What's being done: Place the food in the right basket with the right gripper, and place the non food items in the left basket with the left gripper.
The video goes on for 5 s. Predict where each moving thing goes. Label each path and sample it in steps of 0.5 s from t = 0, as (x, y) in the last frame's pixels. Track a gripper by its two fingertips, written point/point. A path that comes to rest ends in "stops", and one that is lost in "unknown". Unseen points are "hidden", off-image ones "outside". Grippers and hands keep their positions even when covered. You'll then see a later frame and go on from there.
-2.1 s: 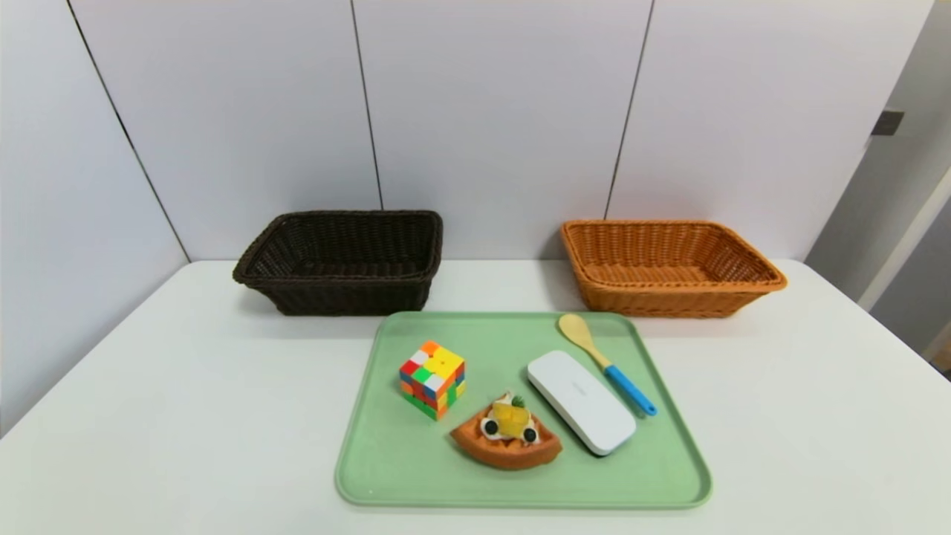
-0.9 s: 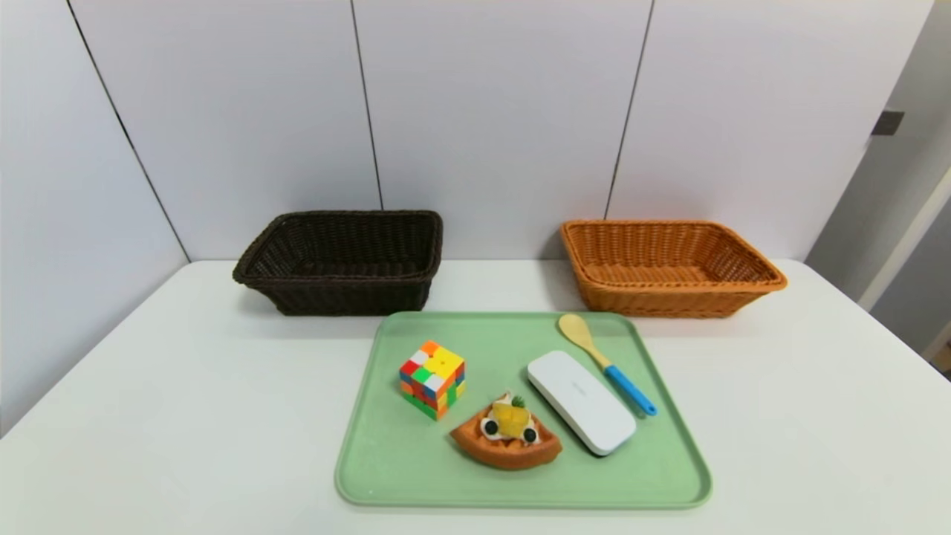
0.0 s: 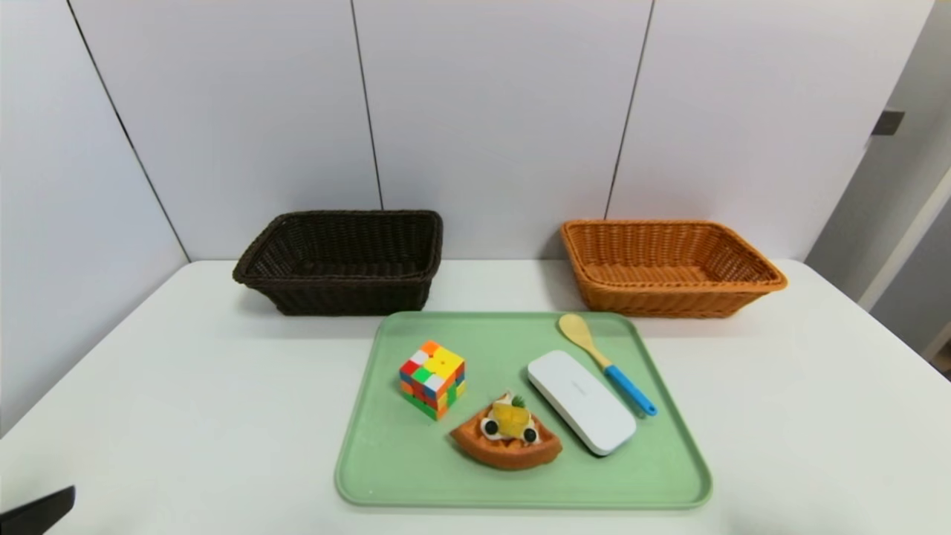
robot's left gripper: outside/(58, 503) (149, 327)/(228, 334) (279, 323)/(353, 326) (339, 326)/(412, 333) (370, 332)/(444, 340) (392, 344)/(465, 362) (400, 358)/(470, 377) (403, 350)/(470, 375) (402, 355)/(468, 381) (399, 365)/(464, 390) (413, 371)/(450, 385)
robot's right gripper: outside (826, 351)/(906, 334) (707, 338)/(775, 321) (686, 343)/(754, 330) (686, 341)/(754, 328) (688, 338)/(757, 328) (690, 340)/(759, 330) (694, 341)/(763, 331) (702, 343)/(772, 334) stops

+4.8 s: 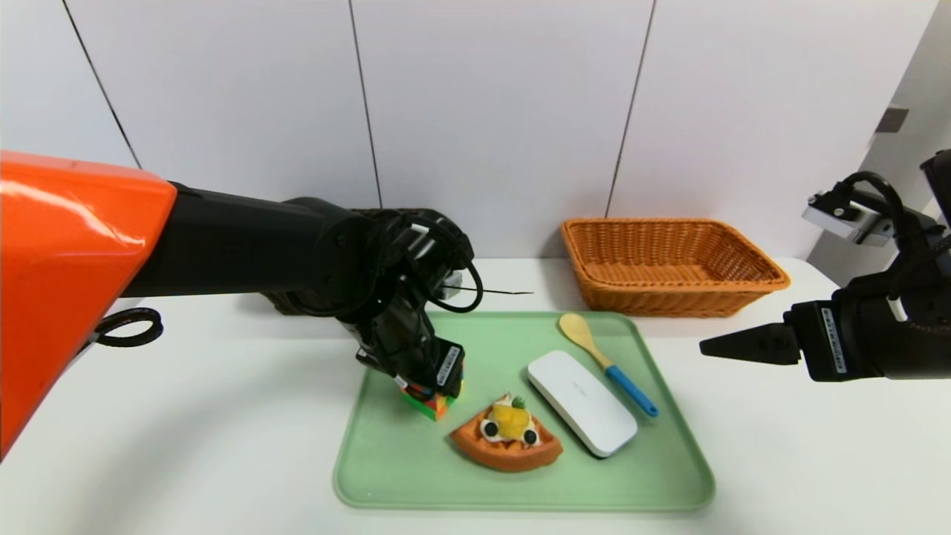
Rubik's cube: (432, 379) (425, 370) (418, 327) (389, 290) (361, 253) (350, 254) (357, 265) stops
robot's left gripper: (406, 368)/(457, 388) (412, 366)/(449, 380) (402, 316)/(442, 328) (355, 231)/(393, 236) (333, 229)/(367, 231) (335, 251)/(367, 252) (326, 254)/(371, 255) (298, 221)/(357, 222) (281, 271)/(356, 274) (284, 305)/(362, 318) (273, 312)/(353, 326)
robot's right gripper: (705, 342)/(775, 335) (707, 341)/(777, 334) (707, 338)/(778, 332) (707, 337)/(777, 330) (705, 337)/(776, 330) (707, 344)/(777, 337) (709, 344)/(780, 337) (705, 332)/(775, 324) (647, 340)/(712, 324) (553, 364)/(625, 344) (488, 413)/(567, 380)

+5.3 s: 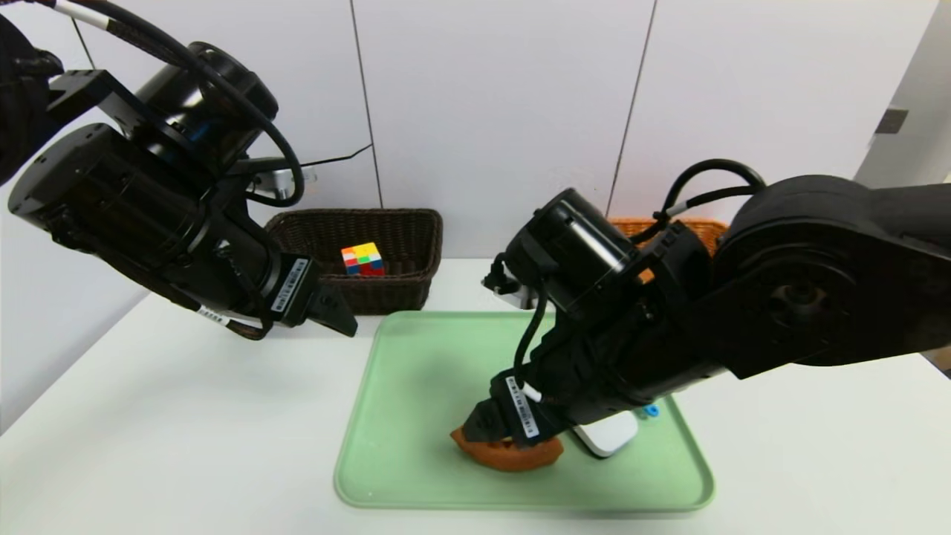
waffle slice with fruit topping: (507, 434) (507, 434) (507, 434) (512, 400) (519, 353) (549, 302) (626, 240) (664, 226) (674, 242) (677, 257) (690, 267)
robot's left gripper: (271, 312)/(351, 325) (268, 312)/(349, 324) (267, 312)/(348, 325) (267, 313)/(348, 326) (267, 313)/(347, 326) (267, 311)/(348, 324) (255, 287)/(338, 299) (223, 274)/(309, 286) stops
robot's right gripper: (467, 426)/(546, 391) (465, 442)/(539, 401) (462, 464)/(532, 413) (476, 460)/(523, 424) (482, 417)/(516, 396) (551, 276)/(586, 269) (634, 211)/(670, 211) (657, 226)/(691, 227) (662, 238)/(693, 240) (645, 249)/(690, 252) (639, 248)/(694, 252)

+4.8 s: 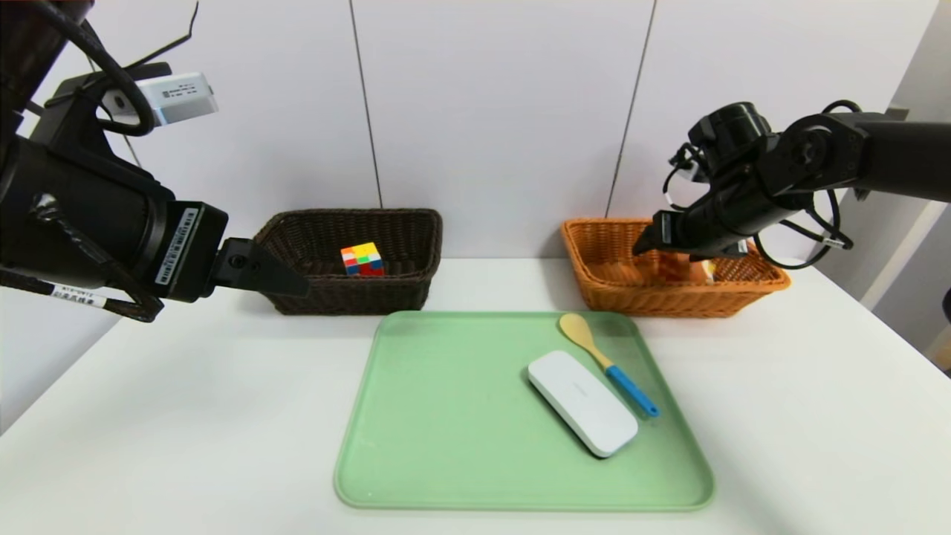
waffle slice with fruit topping: (682, 266) (701, 267) (701, 267) (701, 267) (701, 267) (701, 267) (701, 267) (701, 267) (701, 267) (701, 267) hidden
robot's left gripper: (216, 272)/(303, 283) (216, 274)/(303, 285) (211, 275)/(299, 286) (205, 287)/(292, 299) (294, 305)/(384, 315) (384, 327)/(477, 333) (449, 359)/(540, 365) (469, 372)/(556, 381) (493, 373)/(580, 390) (500, 374)/(588, 398) (528, 393)/(625, 420)
robot's right gripper: (640, 249)/(692, 253) (642, 237)/(701, 244) (668, 216)/(739, 224) (682, 237)/(763, 243) (691, 253)/(775, 260) (699, 251)/(783, 260) (706, 251)/(789, 262) (707, 258)/(791, 268) (714, 259)/(799, 269) (719, 261)/(804, 271) (724, 259)/(810, 269)

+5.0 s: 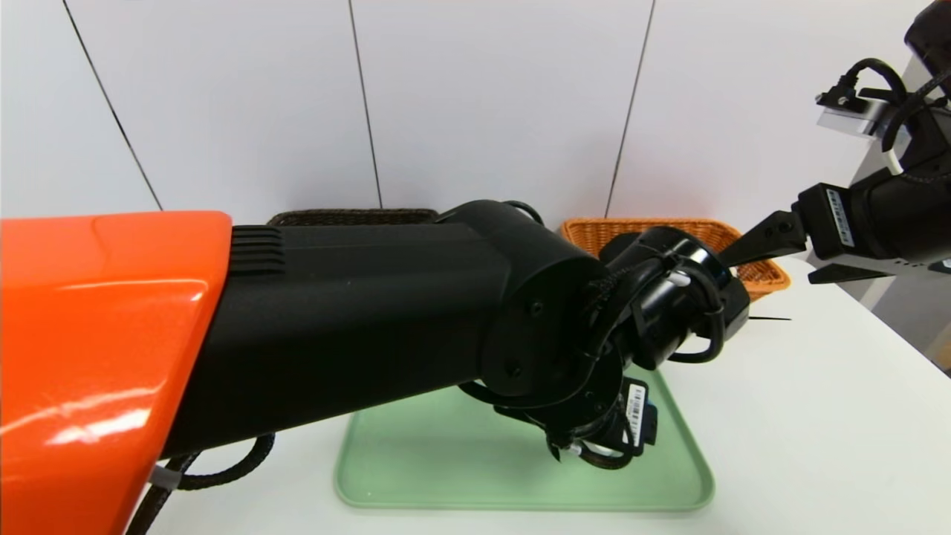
white flat case: (581, 403) hidden hidden hidden hidden hidden hidden hidden hidden (508, 351) (436, 288)
robot's left gripper: (528, 393)/(625, 420) (570, 395)/(671, 418) (550, 383)/(641, 397) (560, 379)/(651, 393) (555, 385)/(641, 399) (545, 387)/(626, 401) (539, 391)/(617, 404) (549, 394)/(604, 404) (549, 393)/(595, 402) (516, 358)/(563, 365) (408, 270)/(453, 277)

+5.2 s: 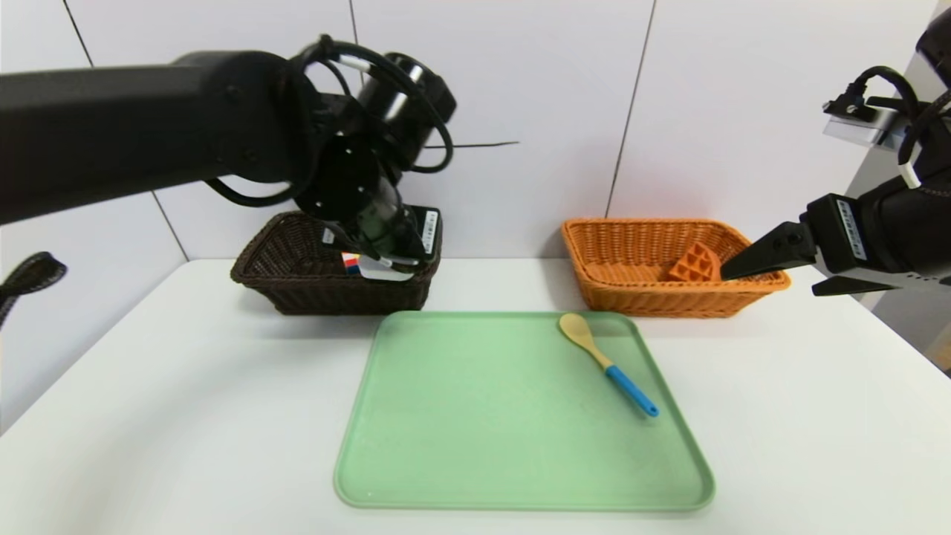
white flat case: (392, 250) (376, 207) (382, 215) (392, 234) (402, 250) (407, 259) (407, 259) (407, 259) hidden hidden hidden
robot's left gripper: (378, 243)/(424, 248) (362, 203)/(401, 206) (368, 215)/(402, 217) (375, 232)/(407, 235) (372, 233)/(416, 237) (360, 206)/(416, 209) (388, 224)/(457, 224) (463, 253)/(536, 262) (537, 277)/(607, 305) (505, 293)/(580, 316) (445, 291)/(524, 310)
robot's right gripper: (727, 270)/(813, 281) (728, 270)/(814, 281) (730, 270)/(816, 282) (732, 275)/(819, 286) (732, 274)/(819, 286) (732, 274)/(819, 285) (735, 272)/(822, 284) (743, 267)/(831, 281) (765, 255)/(855, 272) (765, 269)/(856, 286) (710, 291)/(795, 298)

